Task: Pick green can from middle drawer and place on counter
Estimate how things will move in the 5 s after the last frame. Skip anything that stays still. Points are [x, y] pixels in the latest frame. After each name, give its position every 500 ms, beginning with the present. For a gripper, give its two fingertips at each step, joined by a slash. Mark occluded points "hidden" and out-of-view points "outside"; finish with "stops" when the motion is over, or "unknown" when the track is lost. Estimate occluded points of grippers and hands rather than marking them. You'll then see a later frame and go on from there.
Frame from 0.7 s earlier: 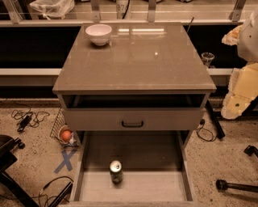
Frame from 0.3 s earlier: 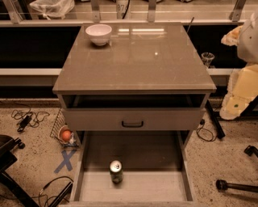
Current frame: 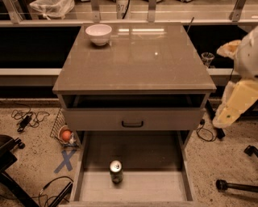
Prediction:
green can: [117, 172] [117, 172] [117, 172] [117, 172] [117, 172] [117, 172] [117, 172] [115, 173] [112, 176] [112, 177] [115, 171]
robot gripper: [217, 52]/[217, 125] [199, 95]/[193, 160] [178, 120]/[171, 181] [170, 123]/[162, 181] [151, 134]/[143, 188] [131, 144]/[123, 194] [119, 148]/[112, 192] [112, 156]/[106, 189] [106, 164]/[103, 185] [104, 167]/[103, 184] [109, 160]/[107, 176]

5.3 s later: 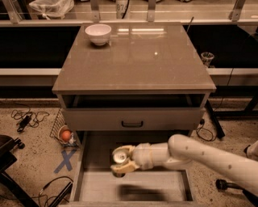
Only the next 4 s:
green can: [119, 164] [128, 139] [133, 118] [132, 94] [130, 73] [127, 59] [120, 60] [116, 62] [115, 63]
robot gripper: [113, 152]/[111, 168] [121, 126]/[120, 141] [125, 103]/[125, 116] [127, 78]/[124, 90] [125, 57]/[120, 68] [121, 44]/[116, 55] [112, 47]/[107, 58] [110, 49]/[104, 60] [109, 50]/[102, 60]

